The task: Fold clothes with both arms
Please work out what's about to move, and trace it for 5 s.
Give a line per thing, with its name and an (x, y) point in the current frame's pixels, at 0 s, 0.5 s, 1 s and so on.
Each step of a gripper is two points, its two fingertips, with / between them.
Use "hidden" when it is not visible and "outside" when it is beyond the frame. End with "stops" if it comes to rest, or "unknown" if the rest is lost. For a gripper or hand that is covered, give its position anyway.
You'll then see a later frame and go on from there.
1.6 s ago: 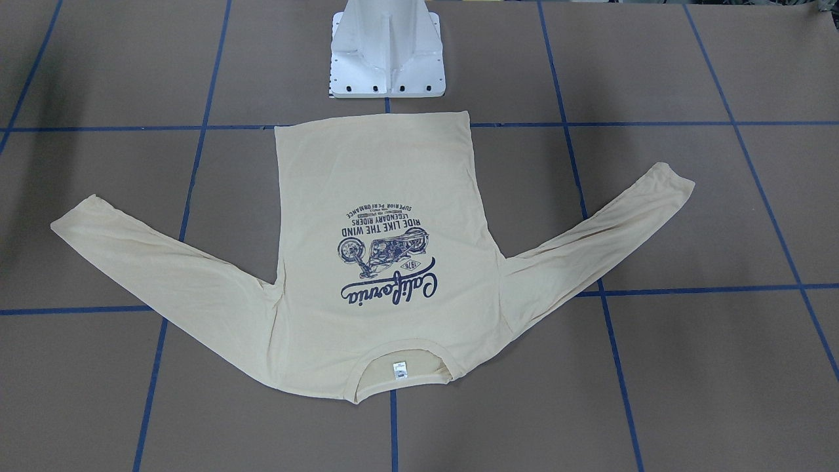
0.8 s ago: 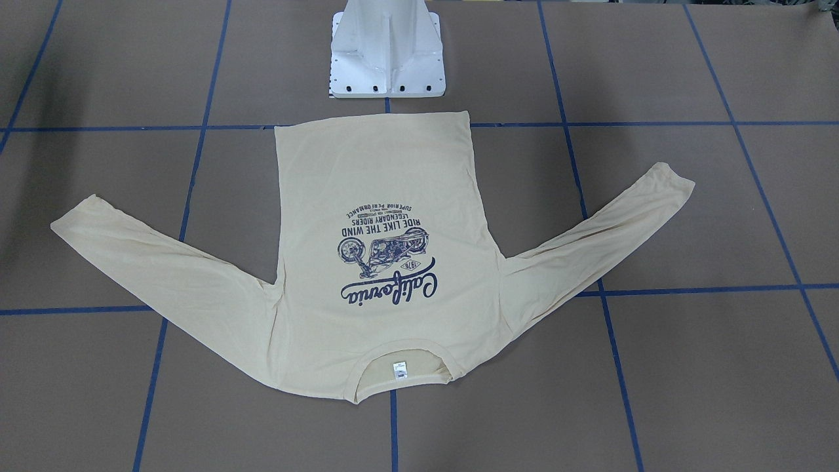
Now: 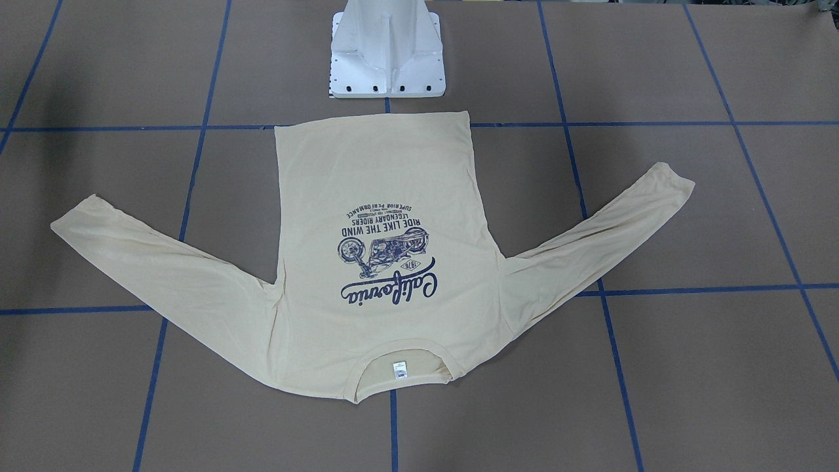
robot's right gripper: outside (11, 186)/outside (45, 206)/outside (63, 219)/(24, 221) (66, 224)/(44, 226) (66, 227)/(44, 229) (66, 228)/(45, 229) (64, 227)/(53, 228) (69, 225)/(68, 225) (95, 220)/(94, 220) (174, 255)/(173, 255)

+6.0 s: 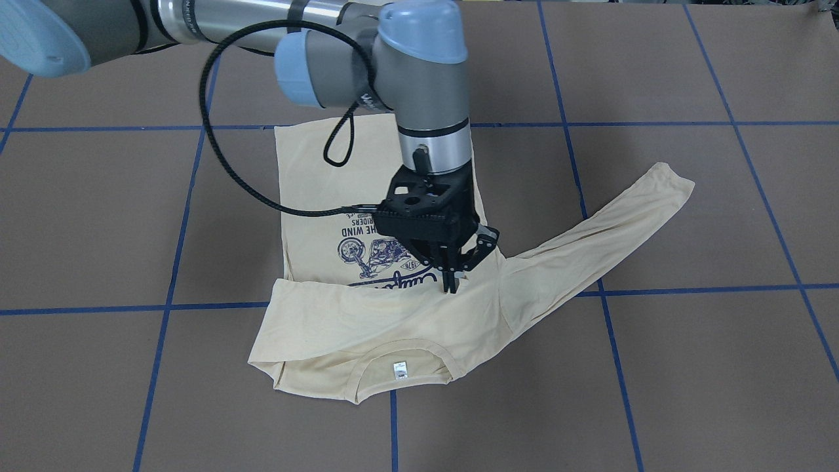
robot's left gripper: outside outside outside outside/(817, 169) (801, 194)/(751, 167) (740, 187)/(695, 164) (713, 178)/(672, 157) (702, 179)/(662, 158) (686, 179)/(651, 160) (673, 176)/(653, 164) (672, 177)/(659, 170)
robot's right gripper: (448, 290)/(447, 290) (520, 280)/(506, 277) (545, 281)/(485, 270) (443, 276)/(383, 262) (264, 249)/(203, 245) (122, 223)/(57, 227) (45, 201)/outside stops

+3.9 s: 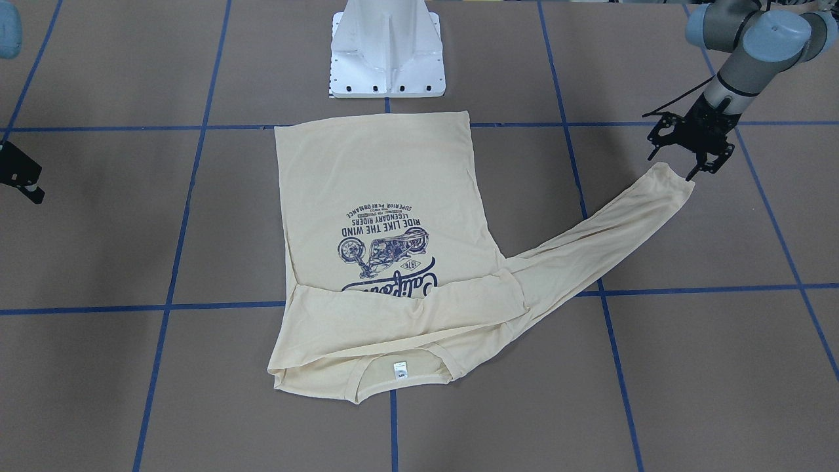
cream long-sleeve shirt: (414, 256) (414, 256) (414, 256) (414, 256) (409, 256) (404, 257) (397, 258) (388, 260) stops
robot's left gripper: (688, 179)/(652, 159) (674, 176)/(652, 164) (673, 177)/(657, 168) (666, 175)/(665, 174) (647, 174)/(646, 174) (582, 186)/(581, 186) (486, 192)/(485, 191) (365, 222)/(364, 222) (313, 231)/(302, 230) (323, 225)/(273, 219) (411, 205)/(361, 192)
robot's right gripper: (40, 200)/outside (40, 200)/outside (40, 199)/outside (40, 199)/outside (41, 199)/outside (41, 199)/outside (41, 199)/outside (42, 200)/outside (42, 201)/outside (46, 201)/outside (111, 188)/(58, 191)

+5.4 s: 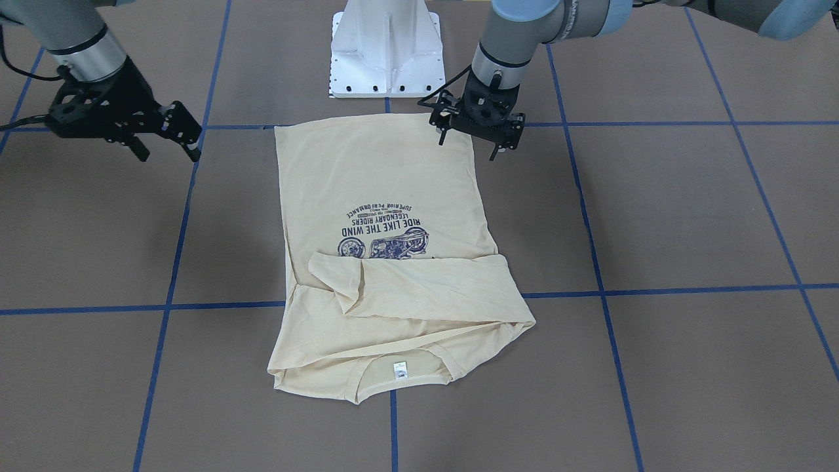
robot's left gripper: (487, 161)/(442, 146) (505, 135)/(463, 125) (494, 128)/(457, 124) (471, 120)/(458, 118) (469, 117)/(457, 115) (472, 117)/(459, 116) (471, 117)/(459, 116) (467, 117)/(464, 117) (464, 115)/(463, 115) (457, 111)/(456, 110) (455, 110)/(454, 110)
robot's right gripper: (194, 161)/(146, 161) (257, 136)/(213, 135) (266, 133)/(224, 131) (268, 133)/(225, 131) (268, 133)/(225, 131) (268, 132)/(225, 131) (268, 132)/(226, 131) (268, 132)/(226, 131) (275, 130)/(233, 129) (285, 135)/(253, 134) (284, 136)/(263, 135)

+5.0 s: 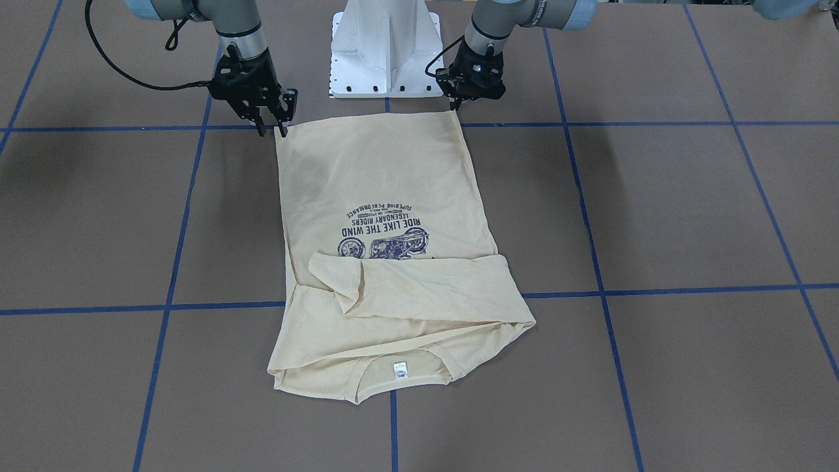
cream long-sleeve shirt: (385, 258) (385, 258) (385, 258) (385, 257) (385, 257) (385, 257) (382, 226) (377, 170) (377, 183) (380, 208) (381, 215)
robot's left gripper: (454, 110)/(454, 109) (453, 109)/(453, 109) (454, 109)/(453, 109) (453, 107)/(452, 107) (453, 106)/(452, 105) (451, 103)/(451, 103) (448, 84)/(447, 84) (454, 2)/(453, 2) (458, 62)/(457, 62) (492, 144)/(491, 144) (510, 187)/(509, 187)
robot's right gripper: (284, 136)/(264, 135) (284, 137)/(265, 136) (284, 137)/(267, 137) (287, 135)/(271, 134) (287, 135)/(271, 135) (280, 135)/(280, 135) (286, 109)/(285, 109) (273, 11)/(273, 11) (284, 73)/(283, 73) (255, 143)/(255, 143) (264, 201)/(263, 201)

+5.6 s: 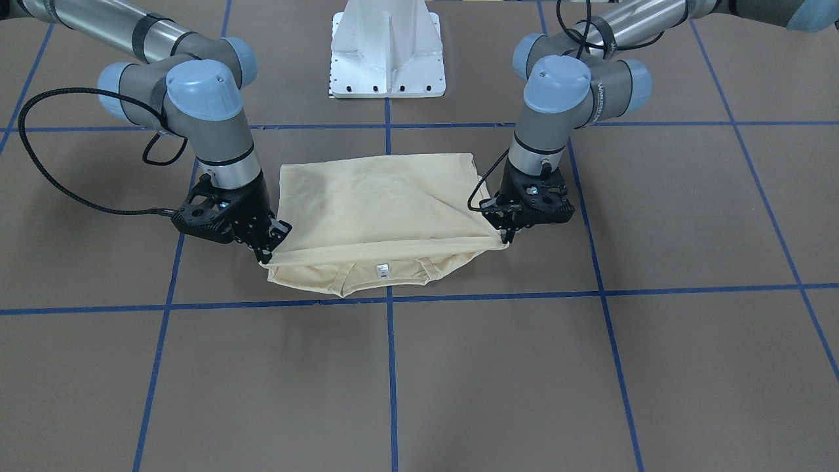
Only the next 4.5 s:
cream long-sleeve shirt: (383, 223) (384, 223) (384, 223) (384, 223) (384, 223) (384, 223) (388, 223) (407, 230) (440, 261) (473, 291)
robot's left gripper: (507, 241)/(506, 241) (507, 236)/(483, 235) (486, 177)/(445, 168) (483, 165)/(446, 157) (476, 169)/(456, 165) (472, 168)/(460, 166) (475, 167)/(475, 167) (512, 204)/(511, 204) (566, 319)/(566, 319) (571, 369)/(560, 366)
robot's right gripper: (266, 261)/(265, 260) (278, 269)/(255, 263) (287, 266)/(243, 255) (287, 266)/(242, 255) (286, 266)/(242, 255) (287, 266)/(242, 254) (287, 266)/(242, 254) (288, 266)/(243, 255) (291, 265)/(246, 254) (297, 264)/(252, 253)

